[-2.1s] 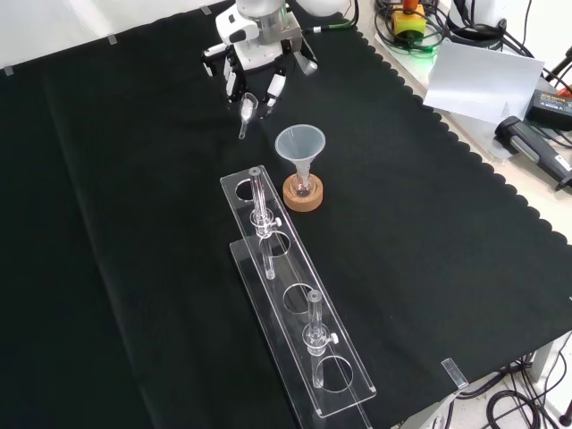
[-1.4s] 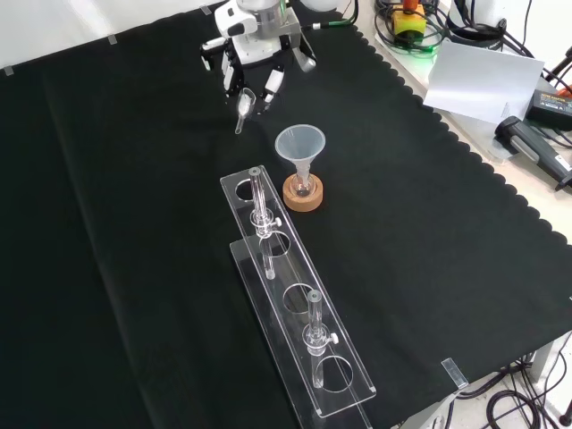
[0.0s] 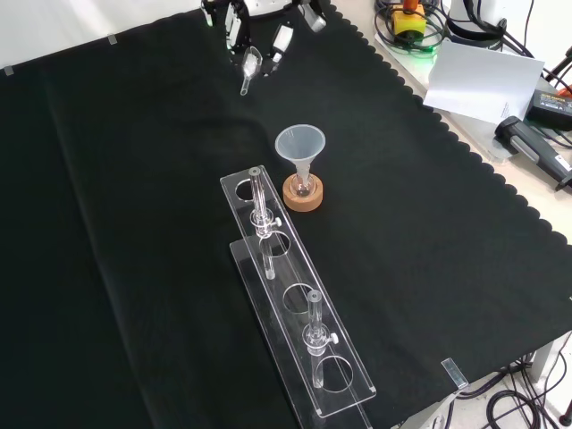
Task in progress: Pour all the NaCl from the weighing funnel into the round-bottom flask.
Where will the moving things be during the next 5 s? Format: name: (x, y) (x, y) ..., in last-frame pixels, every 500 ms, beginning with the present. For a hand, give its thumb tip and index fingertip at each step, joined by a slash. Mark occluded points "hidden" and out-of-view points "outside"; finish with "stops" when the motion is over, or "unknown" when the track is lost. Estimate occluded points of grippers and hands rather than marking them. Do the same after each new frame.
clear glass weighing funnel: (250, 67) (265, 71) (280, 83) (286, 89) (285, 85) (284, 82) (285, 79) (286, 78) (287, 79) (291, 86) (292, 92)
white NaCl powder: (250, 64) (265, 69) (279, 82) (284, 87) (284, 84) (283, 80) (284, 78) (285, 77) (286, 78) (290, 89) (292, 96)
white and black five-fingered robot hand: (266, 72)/(237, 65) (281, 76)/(250, 67) (295, 87)/(264, 80) (301, 91)/(270, 85) (300, 87)/(268, 82) (300, 83)/(267, 79) (299, 80)/(267, 77) (300, 78)/(268, 76) (302, 77)/(269, 77) (306, 83)/(273, 85) (306, 88)/(274, 91)

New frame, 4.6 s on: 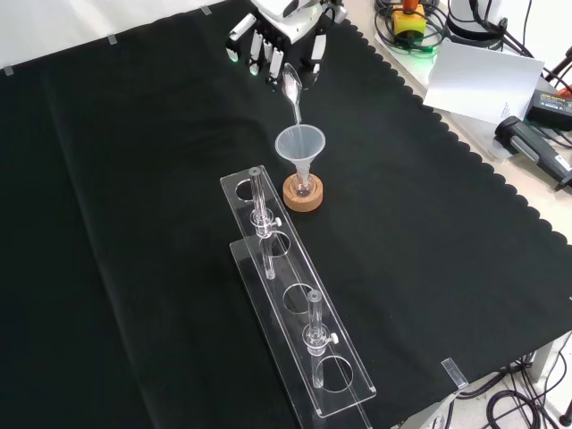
clear glass weighing funnel: (292, 88) (292, 92) (291, 96) (290, 100) (286, 97) (285, 97) (285, 99) (287, 103) (287, 104) (279, 94) (265, 80)
white NaCl powder: (291, 91) (292, 98) (292, 104) (292, 111) (300, 166) (303, 189) stops
white and black five-fingered robot hand: (307, 85)/(274, 88) (306, 88)/(274, 92) (305, 92)/(273, 97) (305, 96)/(273, 101) (301, 91)/(268, 98) (300, 89)/(267, 98) (300, 90)/(268, 100) (301, 92)/(271, 104) (301, 91)/(272, 104) (291, 81)/(264, 93) (276, 67)/(250, 78)

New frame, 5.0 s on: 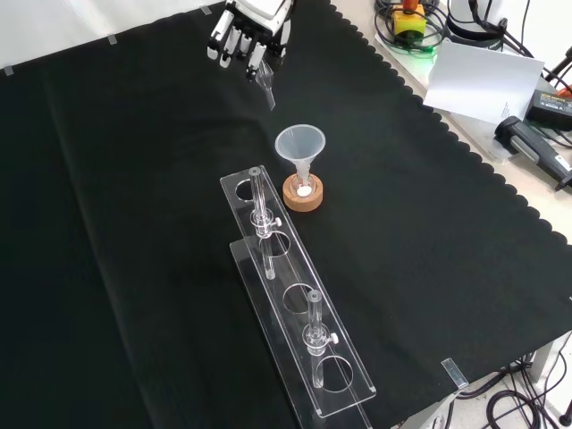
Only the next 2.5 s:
clear glass weighing funnel: (265, 80) (266, 83) (268, 86) (267, 86) (259, 72) (254, 64)
white and black five-fingered robot hand: (276, 67)/(250, 78) (278, 70)/(252, 81) (279, 72)/(254, 83) (279, 72)/(254, 83) (273, 60)/(244, 69) (269, 53)/(238, 61)

